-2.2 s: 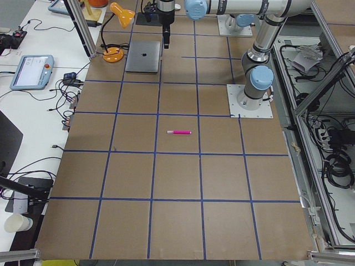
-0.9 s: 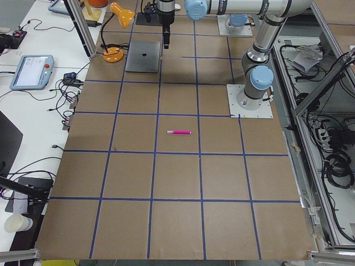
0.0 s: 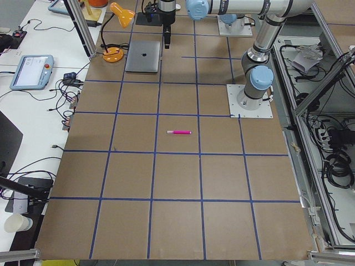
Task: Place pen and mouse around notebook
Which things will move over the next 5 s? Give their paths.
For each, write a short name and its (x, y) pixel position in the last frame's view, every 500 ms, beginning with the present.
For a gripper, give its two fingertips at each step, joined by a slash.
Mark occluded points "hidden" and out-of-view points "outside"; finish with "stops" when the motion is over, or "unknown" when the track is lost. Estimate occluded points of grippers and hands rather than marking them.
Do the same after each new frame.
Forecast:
white computer mouse: (174, 7) (174, 7) (174, 7) (174, 7) hidden hidden (151, 16) stops
robot's right gripper: (171, 7)/(171, 0) (173, 10)/(172, 4) (173, 12)/(173, 6) (173, 11)/(173, 7) (164, 7)/(164, 3) (152, 16)/(153, 12) (150, 21)/(151, 17) (149, 21)/(150, 14) (153, 9)/(153, 2) outside outside

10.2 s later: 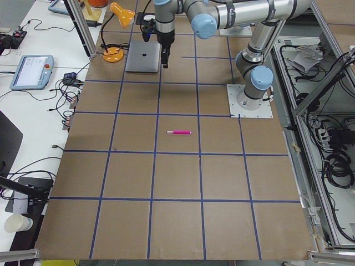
pink pen: (179, 132) (179, 132) (179, 132) (179, 132) (179, 131) (179, 129) (176, 114) (174, 98) (173, 77) (172, 59) (173, 58)
robot's left gripper: (166, 69)/(168, 56) (174, 113)/(176, 99) (177, 131)/(180, 118) (180, 136)/(182, 123) (180, 136)/(181, 125) (180, 133)/(181, 130) (181, 125)/(181, 123) (175, 99)/(173, 97) (170, 74)/(168, 73) (174, 60)/(171, 59) (174, 56)/(172, 56)

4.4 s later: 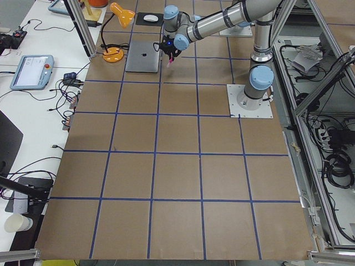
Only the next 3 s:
robot's left gripper: (173, 61)/(171, 60) (174, 56)/(172, 56) (177, 56)/(173, 55) (179, 55)/(168, 52) (177, 51)/(170, 44) (169, 47)/(168, 36) (165, 45)/(166, 33)

